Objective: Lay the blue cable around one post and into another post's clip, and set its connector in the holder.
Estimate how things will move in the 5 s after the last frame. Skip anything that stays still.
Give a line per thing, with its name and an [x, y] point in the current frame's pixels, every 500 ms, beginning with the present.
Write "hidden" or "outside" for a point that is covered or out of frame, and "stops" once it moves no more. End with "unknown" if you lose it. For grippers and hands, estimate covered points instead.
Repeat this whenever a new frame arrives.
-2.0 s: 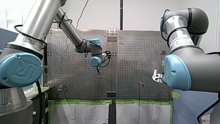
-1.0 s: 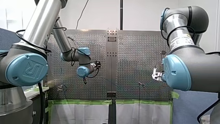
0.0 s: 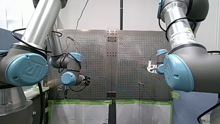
blue cable with connector: [103, 77] [107, 75] [113, 72] [118, 72] [120, 73] stops
robot's right gripper: [159, 70] [157, 61] [159, 56] [164, 55] [164, 53] stops

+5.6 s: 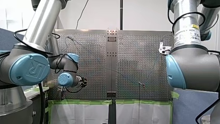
robot's right gripper: [164, 52] [164, 52] [164, 52] [164, 52] [164, 52] [164, 52] [164, 52] [164, 52] [165, 52] [166, 52] [170, 53]

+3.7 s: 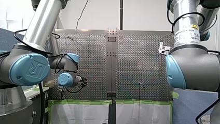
robot's left gripper: [85, 83] [85, 83] [85, 83] [85, 83] [85, 83] [85, 83] [85, 83] [88, 79] [90, 77] [86, 79] [85, 78]
robot's right gripper: [165, 52] [165, 52] [168, 53] [172, 55] [172, 55] [165, 57] [157, 58] [146, 59] [136, 62] [129, 64] [120, 68]

